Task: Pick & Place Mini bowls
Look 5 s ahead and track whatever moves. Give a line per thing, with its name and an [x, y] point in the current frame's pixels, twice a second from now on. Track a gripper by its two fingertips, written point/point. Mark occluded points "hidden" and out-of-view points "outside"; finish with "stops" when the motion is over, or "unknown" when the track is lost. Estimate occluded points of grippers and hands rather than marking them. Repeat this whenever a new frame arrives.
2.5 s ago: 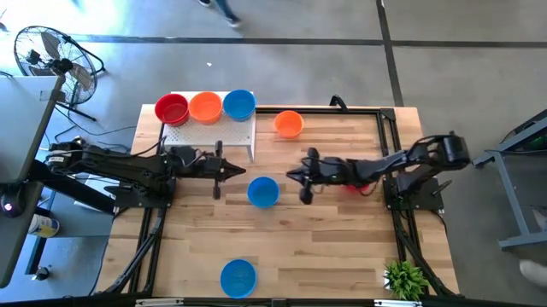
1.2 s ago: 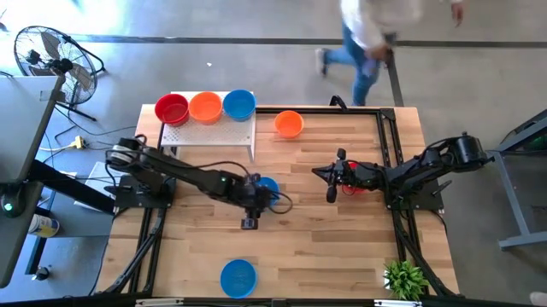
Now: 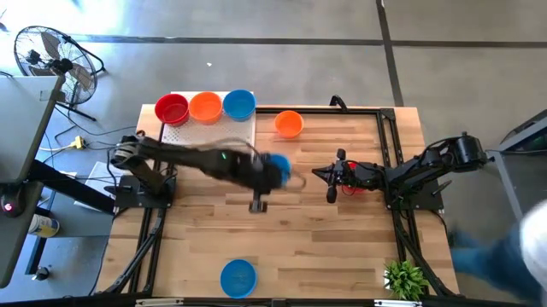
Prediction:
blue mini bowl: [273, 170] [248, 96] [239, 102] stops
blue mini bowl: [238, 279] [238, 279] [238, 279] [238, 279] [238, 279] [238, 279] [238, 279] [238, 279] [238, 279] [238, 279] [239, 259]
robot's left gripper: [274, 187]/[274, 187] [257, 112]/[257, 112] [247, 107]/[247, 107] [247, 111]/[247, 111] [245, 108]/[248, 113] [253, 116]/[254, 120] [262, 179]/[262, 180] [252, 222]/[252, 222] [242, 245]/[241, 247] [241, 254]/[240, 265] [242, 255]/[242, 256]

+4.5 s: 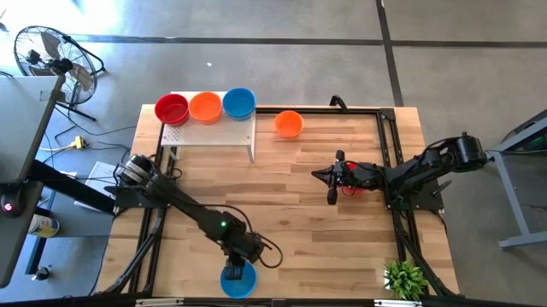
blue mini bowl: [238, 279] [239, 259] [240, 237] [236, 211] [231, 193] [229, 186] [228, 185] [226, 184] [226, 182] [226, 180] [236, 182]
robot's left gripper: [241, 254]/[240, 265] [242, 255]/[242, 256] [239, 215]/[239, 216] [225, 200]/[225, 200] [224, 181]/[224, 181] [215, 174]/[217, 177] [221, 178]/[224, 185] [223, 200]/[224, 208] [223, 195]/[224, 202] [222, 189]/[223, 197] [227, 198]/[227, 198]

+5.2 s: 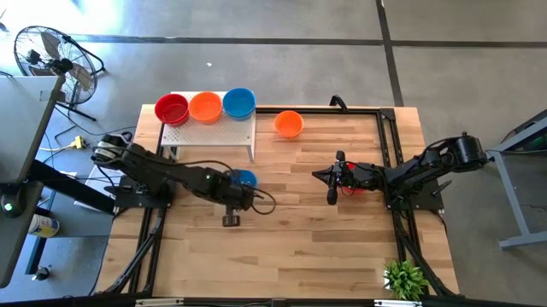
blue mini bowl: [242, 183] [258, 158] [264, 132] [256, 111] [250, 103] [244, 99] [240, 99] [239, 101] [239, 101] hidden hidden
robot's left gripper: [242, 200]/[242, 201] [264, 184]/[264, 184] [265, 149]/[265, 149] [258, 128]/[258, 128] [252, 120]/[252, 120] [246, 105]/[246, 105] [245, 108]/[245, 108] [242, 107]/[243, 111] [242, 110]/[242, 113] [264, 130]/[264, 130] [274, 154]/[274, 154]

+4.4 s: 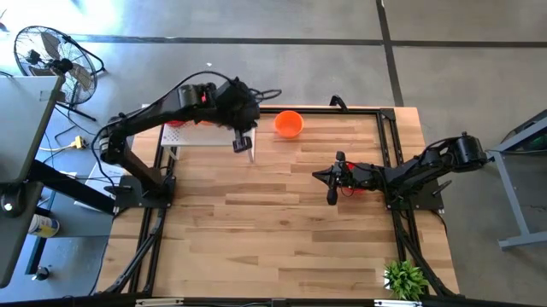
red mini bowl: [356, 177] [356, 177] [356, 177] [356, 177] [356, 177] [356, 177] [356, 176] [355, 177] [357, 185] [361, 193] [365, 199]
robot's left gripper: [256, 124]/[256, 124] [275, 149]/[275, 149] [280, 163]/[280, 163] [264, 161]/[264, 161] [252, 165]/[252, 165] [252, 173]/[252, 173] stops
robot's right gripper: [312, 175]/[312, 175] [313, 176]/[313, 176] [312, 175]/[312, 175] [312, 175]/[312, 175] [325, 163]/[325, 163] [362, 162]/[366, 161] [359, 164]/[366, 161] [355, 169]/[357, 169] [351, 171]/[355, 170] [351, 183]/[355, 179] [350, 188]/[354, 184]

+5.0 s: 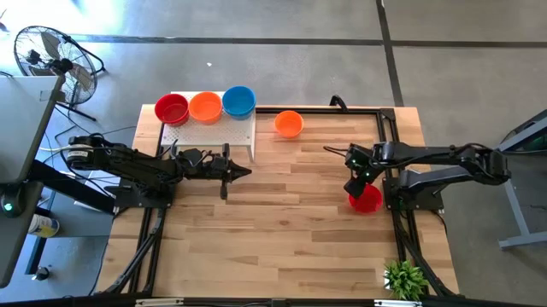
red mini bowl: [365, 199] [359, 201] [353, 203] [330, 202] [284, 197] [259, 203] [254, 206] stops
robot's left gripper: [252, 173]/[252, 173] [252, 173]/[252, 173] [252, 173]/[252, 173] [252, 173]/[252, 173] [252, 173]/[252, 173] [252, 173]/[252, 173] [252, 174]/[252, 174] [254, 175]/[254, 175] [258, 191]/[258, 191] [250, 194]/[249, 202] [244, 209]/[241, 219]
robot's right gripper: [350, 188]/[354, 184] [354, 186]/[356, 179] [356, 197]/[358, 187] [345, 192]/[345, 192] [293, 187]/[293, 187] [268, 194]/[268, 193] [265, 193]/[266, 190] [282, 187]/[282, 187] [304, 177]/[304, 177] [305, 180]/[305, 180] [305, 184]/[305, 184]

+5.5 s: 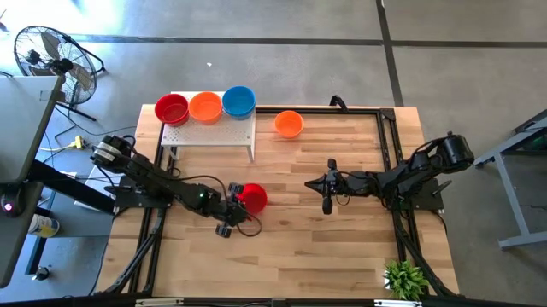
red mini bowl: [251, 199] [260, 195] [228, 133] [183, 105] [173, 103] stops
robot's left gripper: [245, 210]/[244, 213] [255, 212]/[255, 212] [232, 151]/[232, 152] [189, 104]/[189, 104] [180, 101]/[180, 101] [183, 107]/[184, 107] [176, 104]/[182, 108] [213, 124]/[213, 125] [237, 158]/[237, 158] [242, 165]/[242, 165] [244, 166]/[244, 166]
robot's right gripper: [305, 184]/[305, 184] [305, 184]/[305, 184] [305, 185]/[305, 185] [305, 184]/[305, 184] [305, 185]/[305, 185] [305, 185]/[305, 185] [305, 185]/[305, 185] [305, 186]/[305, 186] [302, 162]/[302, 162] [305, 120]/[311, 118] [299, 122]/[305, 121]

